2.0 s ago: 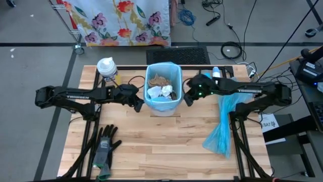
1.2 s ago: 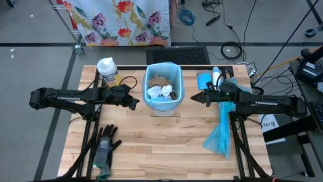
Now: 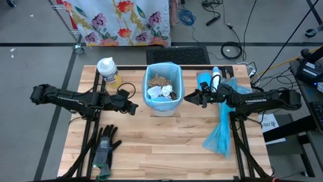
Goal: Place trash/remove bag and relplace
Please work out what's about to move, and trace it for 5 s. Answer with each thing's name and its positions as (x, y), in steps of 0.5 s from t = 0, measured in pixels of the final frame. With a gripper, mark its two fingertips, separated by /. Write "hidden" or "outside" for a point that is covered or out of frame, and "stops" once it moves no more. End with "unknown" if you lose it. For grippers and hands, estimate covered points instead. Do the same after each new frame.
robot's right gripper: (184, 98)/(184, 97) (183, 96)/(183, 96) (182, 98)/(182, 98) (182, 101)/(182, 100) (183, 98)/(182, 96) (184, 95)/(183, 94) (184, 93)/(184, 93) (178, 90)/(178, 90) (172, 76)/(172, 76) (164, 66)/(164, 66) (171, 66)/(171, 66)

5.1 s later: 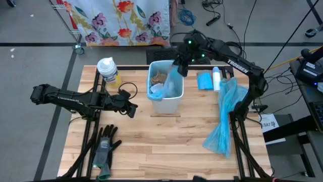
robot's right gripper: (173, 64)/(173, 64) (174, 58)/(174, 58) (188, 67)/(188, 67) (180, 67)/(180, 67) (175, 65)/(175, 65) (171, 66)/(171, 66) (172, 65)/(172, 65) (183, 68)/(183, 68) (173, 63)/(173, 63) (154, 67)/(154, 67) (159, 51)/(159, 51)

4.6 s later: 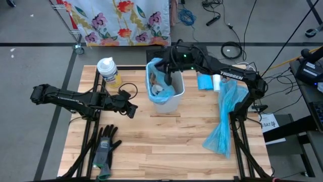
robot's left gripper: (138, 107)/(138, 107) (137, 104)/(137, 104) (143, 101)/(143, 101) (146, 89)/(146, 89) (147, 90)/(147, 90) (146, 82)/(146, 82) (147, 81)/(147, 81) (148, 76)/(148, 76) (148, 74)/(148, 74) (146, 69)/(146, 69) (146, 58)/(146, 58)
robot's right gripper: (153, 67)/(153, 67) (163, 48)/(163, 48) (180, 58)/(180, 58) (199, 61)/(199, 61) (195, 83)/(195, 83) (187, 96)/(187, 96) (186, 96)/(186, 96) stops

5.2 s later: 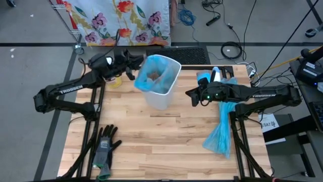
robot's left gripper: (146, 56)/(146, 56) (151, 76)/(151, 76) (152, 75)/(152, 75) (151, 75)/(151, 75) (151, 76)/(151, 76) (150, 70)/(150, 70) (137, 65)/(137, 65) (129, 58)/(129, 58) (133, 56)/(133, 56) (136, 56)/(136, 56) (137, 57)/(137, 57)
robot's right gripper: (185, 93)/(185, 93) (187, 90)/(187, 90) (178, 86)/(178, 86) (164, 82)/(164, 82) (158, 74)/(158, 74) (157, 71)/(157, 71) (158, 72)/(158, 72) (157, 73)/(157, 73) (157, 73)/(157, 73) (155, 73)/(155, 73) (155, 71)/(155, 70)

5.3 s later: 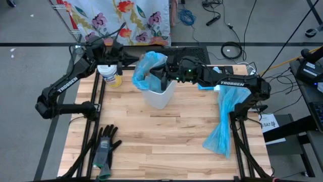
robot's left gripper: (138, 59)/(138, 59) (141, 63)/(141, 63) (131, 50)/(131, 50) (137, 56)/(137, 56) (139, 59)/(139, 59) (142, 62)/(142, 62) (143, 64)/(143, 64) (143, 65)/(143, 65) (143, 65)/(143, 65) (144, 67)/(144, 67) (146, 67)/(146, 67)
robot's right gripper: (150, 70)/(150, 69) (149, 61)/(149, 61) (148, 63)/(148, 63) (148, 64)/(148, 64) (149, 65)/(149, 65) (148, 66)/(148, 66) (148, 70)/(149, 68) (151, 65)/(152, 64) (151, 65)/(151, 64) (149, 64)/(150, 63) (148, 66)/(149, 65)

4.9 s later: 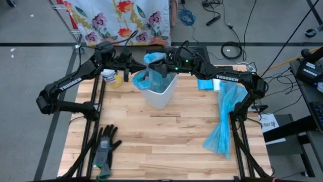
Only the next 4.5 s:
blue trash bag filled with trash: (152, 74) (153, 74) (153, 75) (153, 75) (154, 77) (155, 78) (156, 78) (156, 80) stops
robot's left gripper: (146, 68)/(146, 68) (148, 67)/(148, 67) (148, 68)/(148, 68) (147, 63)/(147, 63) (151, 66)/(151, 66) (153, 72)/(153, 72) (158, 76)/(158, 76) (155, 71)/(155, 71) stops
robot's right gripper: (149, 65)/(150, 65) (148, 65)/(149, 65) (148, 62)/(148, 62) (148, 59)/(148, 59) (147, 62)/(147, 62) (147, 61)/(147, 61) (151, 42)/(151, 42) (155, 64)/(155, 64) (151, 67)/(152, 64) (145, 68)/(146, 66)

